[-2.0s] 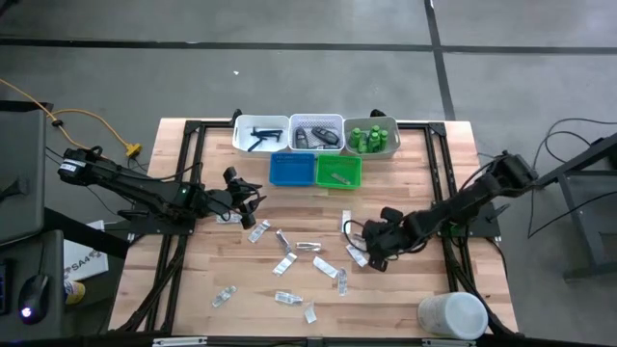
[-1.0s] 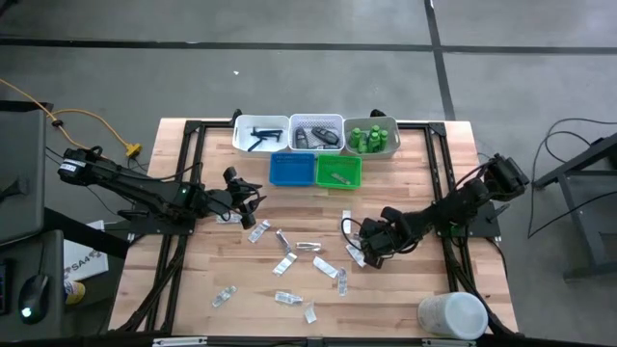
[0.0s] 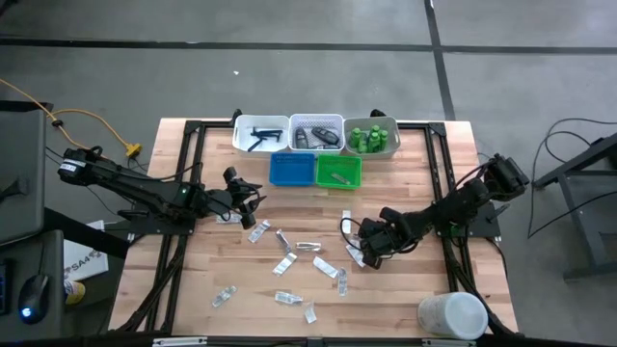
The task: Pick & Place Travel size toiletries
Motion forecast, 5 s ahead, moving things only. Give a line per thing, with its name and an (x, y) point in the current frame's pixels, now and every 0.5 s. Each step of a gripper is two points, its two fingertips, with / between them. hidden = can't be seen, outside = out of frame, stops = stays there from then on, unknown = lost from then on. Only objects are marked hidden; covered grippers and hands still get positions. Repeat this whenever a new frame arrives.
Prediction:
robot's left gripper: (263, 186)/(267, 195) (263, 186)/(267, 195) (263, 186)/(267, 195) (263, 186)/(267, 195) (263, 186)/(267, 196) (263, 188)/(267, 197) (263, 188)/(267, 198) (263, 188)/(267, 198) (273, 205)/(273, 216) (285, 229)/(280, 238) (281, 233)/(275, 241)
robot's right gripper: (368, 242)/(371, 235) (367, 240)/(371, 234) (368, 239)/(371, 233) (369, 239)/(370, 234) (369, 237)/(371, 232) (360, 226)/(361, 224) (346, 185)/(347, 182) (346, 176)/(349, 168) (349, 216)/(352, 205) (354, 237)/(356, 227) (355, 240)/(357, 230)

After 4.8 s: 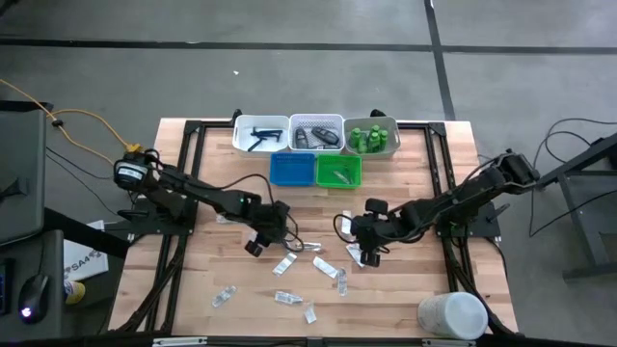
silver nail clipper: (283, 240) (284, 240) (284, 240) (284, 240) (301, 227) (308, 226) (315, 224) (317, 224) (317, 224) hidden hidden
robot's left gripper: (284, 233)/(278, 242) (282, 233)/(276, 241) (281, 234)/(277, 239) (280, 234)/(280, 235) (286, 222)/(285, 223) (306, 218)/(306, 219) (309, 218)/(308, 219) (312, 219)/(312, 220) (310, 211)/(309, 219) (298, 198)/(298, 209) (297, 198)/(297, 209)
robot's right gripper: (355, 240)/(357, 230) (354, 240)/(356, 230) (354, 240)/(355, 230) (349, 241)/(350, 230) (338, 238)/(340, 229) (331, 238)/(332, 226) (318, 235)/(320, 217) (314, 228)/(315, 220) (315, 223)/(315, 220) (328, 184)/(330, 182) (336, 169)/(338, 168)

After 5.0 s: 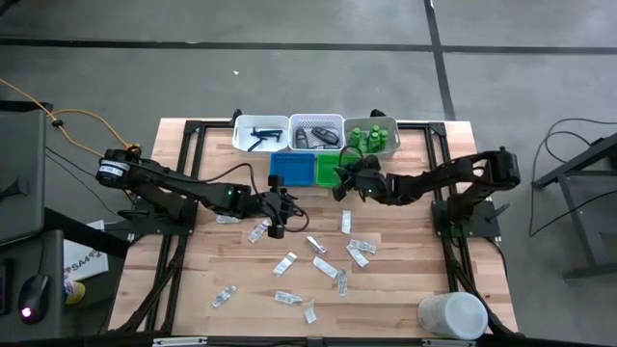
silver nail clipper: (316, 245) (316, 245) (316, 245) (316, 245) (316, 245) (315, 244) (315, 237) (319, 232) (323, 226) (327, 221) (328, 221)
robot's left gripper: (297, 198)/(297, 209) (299, 202)/(299, 213) (309, 230)/(304, 240) (314, 235)/(307, 247) (314, 230)/(307, 240) (310, 239)/(306, 244) (308, 233)/(306, 236) (316, 219)/(315, 222) (321, 218)/(319, 221) stops
robot's right gripper: (336, 169)/(338, 168) (332, 173)/(343, 165) (335, 201)/(340, 188) (337, 216)/(341, 202) (337, 218)/(341, 204) (337, 218)/(341, 204) (342, 230)/(346, 216) (331, 236)/(335, 221) (328, 228)/(332, 214) (328, 225)/(329, 219) (328, 226)/(328, 223)

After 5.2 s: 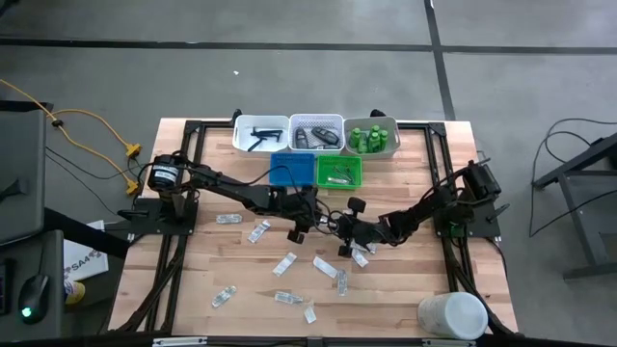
silver nail clipper: (329, 222) (335, 211) (338, 188) (339, 178) stops
robot's left gripper: (321, 210)/(318, 222) (299, 206)/(297, 218) (280, 206)/(280, 216) (264, 201)/(266, 211) (232, 203)/(239, 210) (222, 207)/(231, 211) (220, 212)/(229, 215) (222, 214)/(231, 217) (222, 214)/(234, 217) (222, 216)/(236, 218) (223, 220)/(234, 222)
robot's right gripper: (328, 226)/(329, 223) (333, 208)/(333, 206) (346, 177)/(348, 174) (345, 173)/(350, 166) (340, 202)/(344, 192) (339, 206)/(343, 198) (339, 215)/(342, 206) stops

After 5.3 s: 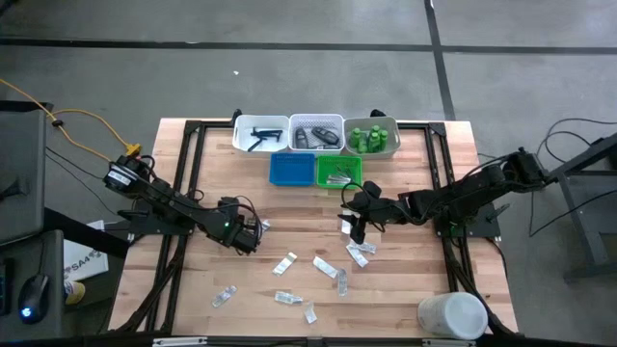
robot's left gripper: (227, 221)/(232, 222) (230, 223)/(230, 223) (240, 219)/(240, 219) (276, 189)/(276, 189) (287, 175)/(287, 175) (285, 174)/(289, 177) (264, 213)/(265, 221) (266, 230)/(262, 237) (264, 227)/(258, 236) (265, 225)/(256, 236) (261, 228)/(253, 238)

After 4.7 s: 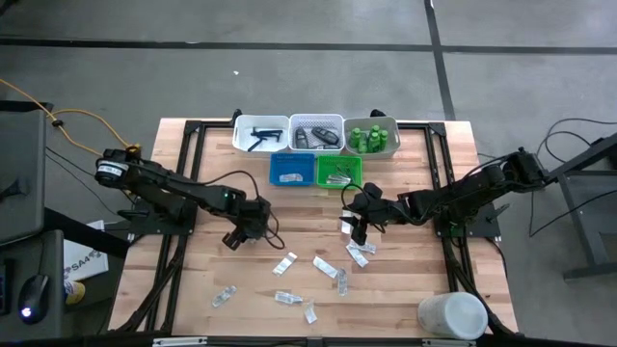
small white tube: (258, 231) (258, 231) hidden hidden hidden hidden (288, 169) stops
robot's left gripper: (261, 226)/(253, 237) (259, 231)/(254, 237) (263, 233)/(263, 233) (290, 181)/(290, 181) (287, 167)/(288, 169) (287, 165)/(291, 171) (280, 164)/(284, 171) (241, 215)/(243, 223) (227, 265)/(223, 274) (222, 286)/(215, 293) (224, 291)/(213, 303)

